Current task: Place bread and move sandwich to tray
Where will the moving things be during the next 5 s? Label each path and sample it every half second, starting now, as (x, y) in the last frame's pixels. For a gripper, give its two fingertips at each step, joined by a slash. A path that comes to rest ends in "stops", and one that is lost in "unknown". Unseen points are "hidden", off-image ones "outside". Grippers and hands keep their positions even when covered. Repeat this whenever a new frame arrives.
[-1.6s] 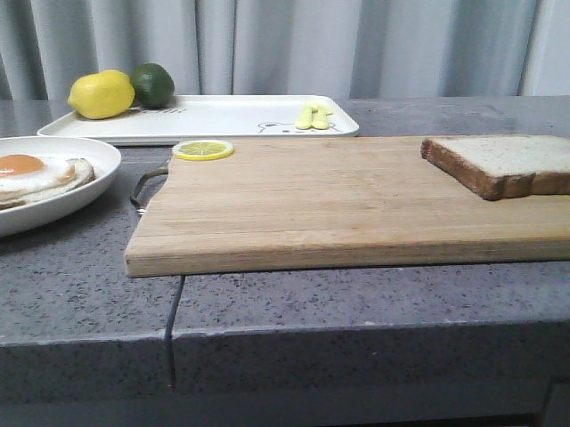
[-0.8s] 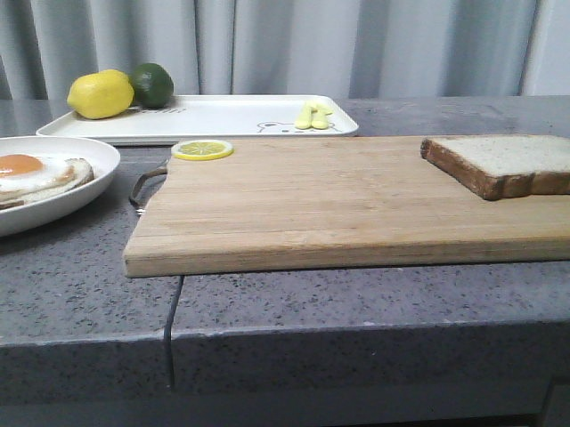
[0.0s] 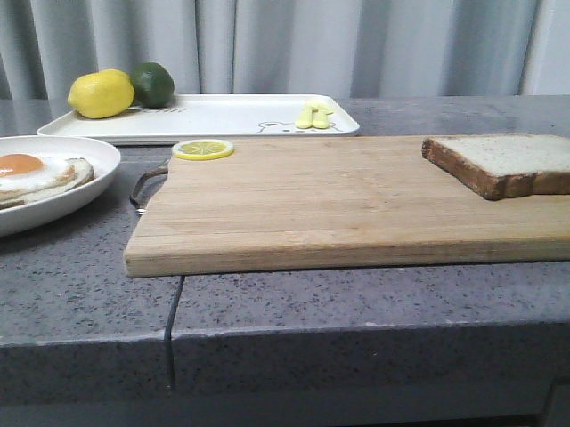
white bread slice: (509, 165) (509, 165) (509, 165) (509, 165) (509, 165) (509, 165) (506, 164) (447, 93) (364, 30) (238, 71) (112, 112)
robot's right gripper: outside outside outside outside outside (568, 143)/outside outside outside outside (115, 50)/(124, 63) (52, 108)/(62, 119)

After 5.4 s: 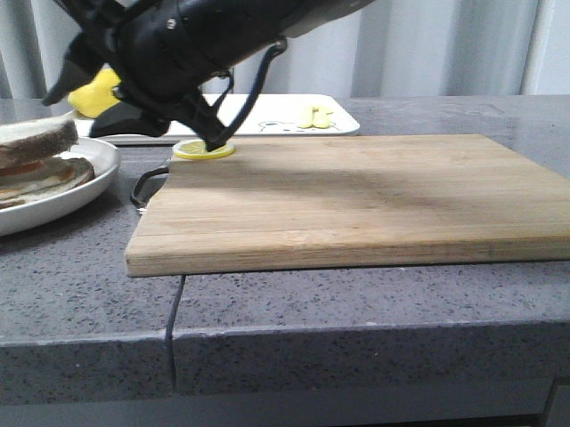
white bread slice: (11, 144) (11, 144) (11, 144) (11, 144) (25, 120) (48, 80) (117, 50) (205, 52) (211, 76) (205, 91) (205, 95)
round white plate: (4, 184) (4, 184) (4, 184) (4, 184) (21, 160) (49, 119) (118, 83) (200, 75) (202, 94) (193, 106) (193, 112)
bread slice with fried egg: (16, 181) (16, 181) (16, 181) (16, 181) (30, 156) (54, 114) (122, 79) (201, 63) hidden hidden hidden
robot's left gripper: outside outside outside outside outside outside (23, 52)/(25, 51) (161, 86)/(162, 85) (135, 99)/(136, 98) (133, 114)/(135, 113) (116, 102)/(130, 90)
robot's right gripper: (66, 99)/(101, 128) (111, 18)/(111, 18) outside outside outside outside outside outside outside outside outside

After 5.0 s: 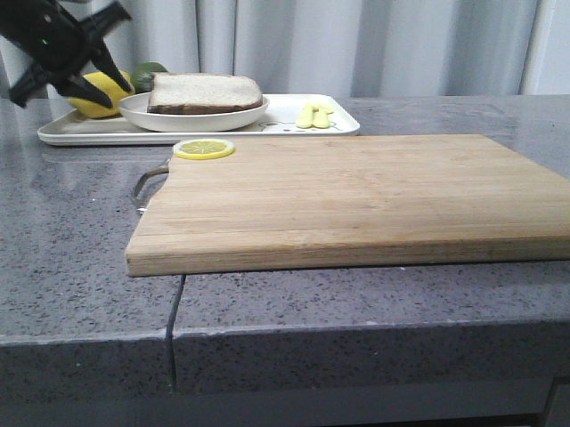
robot's left gripper: (116, 102)/(130, 90) outside outside outside outside outside outside outside outside outside outside

